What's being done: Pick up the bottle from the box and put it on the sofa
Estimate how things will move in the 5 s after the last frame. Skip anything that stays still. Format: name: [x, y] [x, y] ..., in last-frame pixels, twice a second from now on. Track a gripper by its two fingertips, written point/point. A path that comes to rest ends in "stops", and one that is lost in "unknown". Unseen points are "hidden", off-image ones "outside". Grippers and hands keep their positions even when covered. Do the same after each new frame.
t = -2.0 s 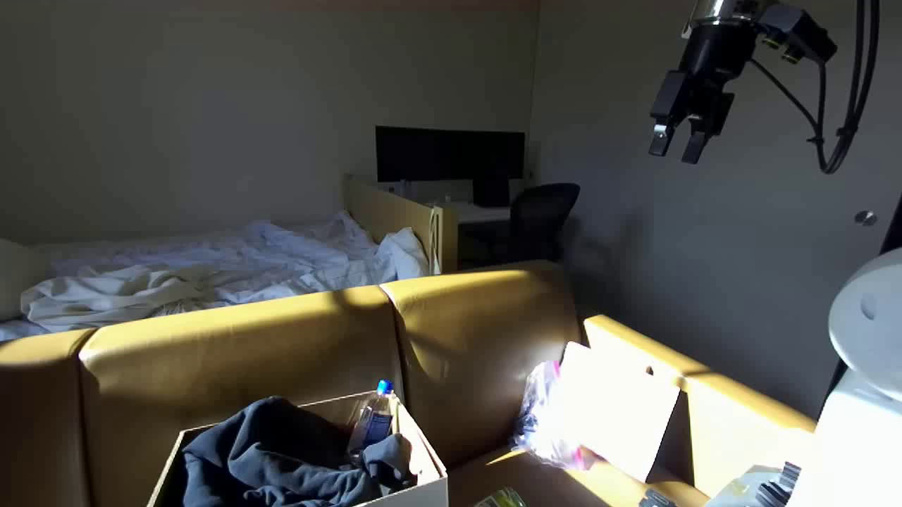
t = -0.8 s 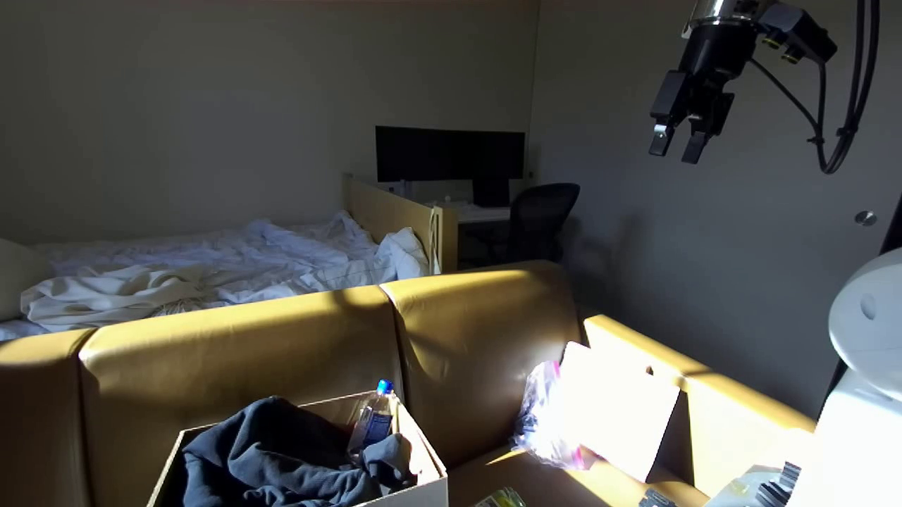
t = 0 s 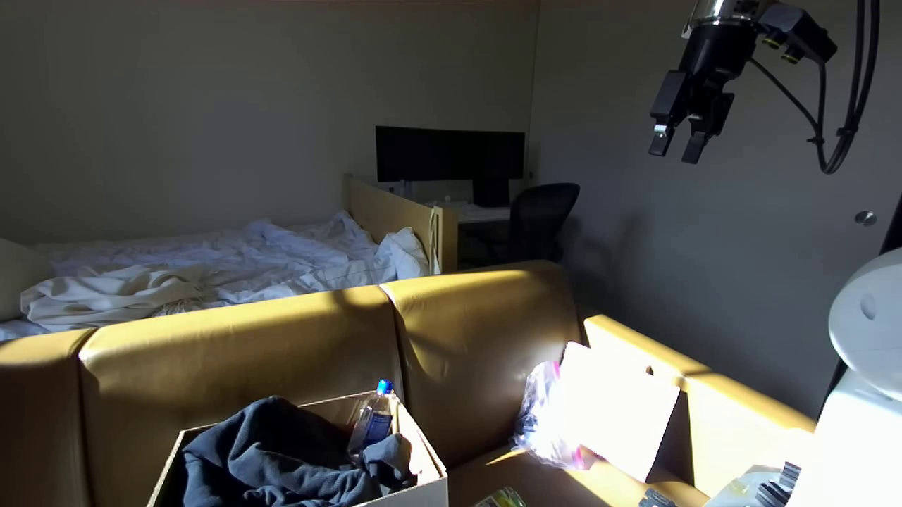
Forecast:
gripper: [689, 163]/[658, 157] [689, 163]/[658, 157] [689, 163]/[658, 157] [689, 163]/[658, 157] [689, 163]/[658, 157] [689, 163]/[658, 157] [689, 163]/[658, 157] [669, 162]/[637, 158] [570, 205]/[540, 202] [509, 297]/[477, 295] [512, 287]/[479, 284]

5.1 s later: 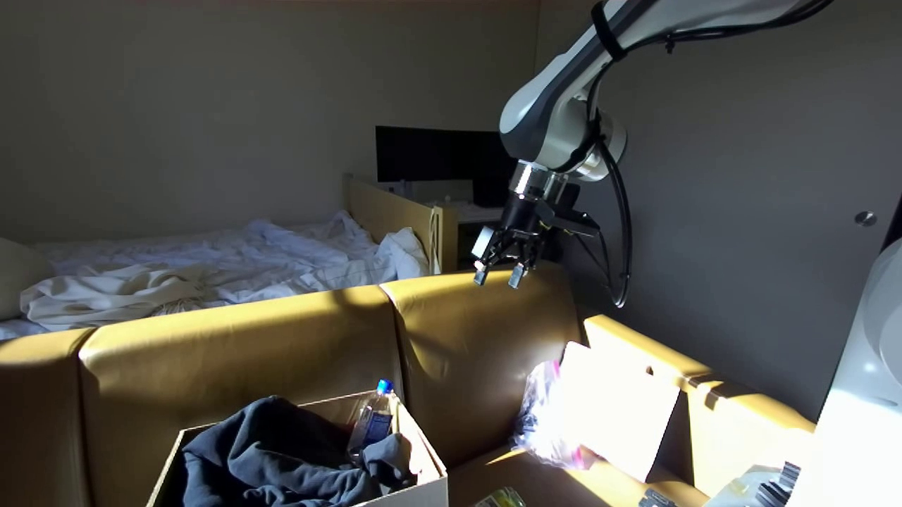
gripper: [512, 287]/[479, 284] [480, 305]/[448, 310] [436, 310]/[403, 307] [387, 355]/[352, 347] [389, 365]/[353, 359] [404, 376]/[370, 368] [395, 394]/[362, 381] [379, 392]/[346, 382] [377, 391]/[341, 387] [379, 390]/[344, 391] [374, 380]/[337, 381]

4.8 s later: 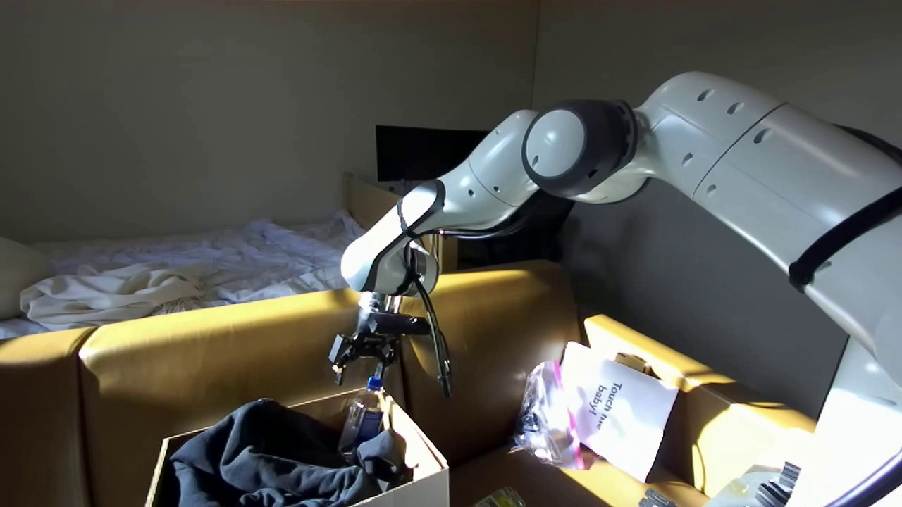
clear water bottle with blue cap: [362, 422] [364, 424] [362, 423] [360, 423] [355, 413] [367, 358] [421, 274] [460, 230] [467, 231] [476, 220] [541, 186]
gripper: [376, 382]/[341, 384] [384, 386]/[345, 387] [381, 386]/[345, 387] [371, 392]/[354, 393] [369, 391]/[354, 391] [366, 323]/[350, 324] [427, 236]/[412, 237] [479, 200]/[465, 199] [476, 202]/[462, 202] [485, 194]/[471, 194] [552, 161]/[538, 160]

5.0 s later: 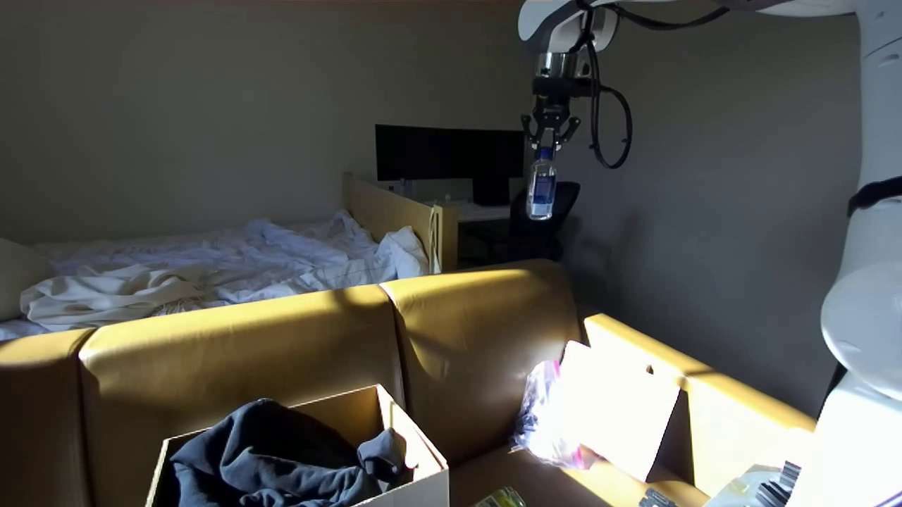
clear water bottle with blue cap: [541, 186] [601, 183] [616, 201] [629, 221] [638, 244] [637, 278] [631, 301] stops
gripper: [552, 161]/[538, 160] [609, 160]/[596, 161] [619, 175]/[606, 175] [624, 187]/[611, 187] [654, 222]/[641, 222] [659, 256]/[646, 253] [636, 283]/[624, 281] [638, 283]/[626, 281] [637, 284]/[615, 281] [647, 268]/[612, 267] [642, 245]/[607, 246]

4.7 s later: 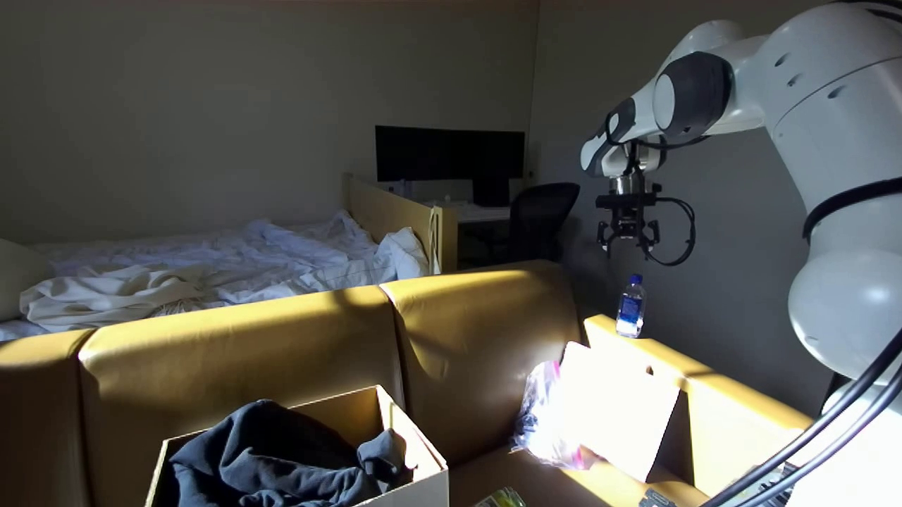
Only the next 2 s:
gripper: [646, 260]/[612, 259] [640, 240]/[605, 241] [615, 233]/[580, 234] [578, 230]/[545, 229] [575, 231]/[541, 230]

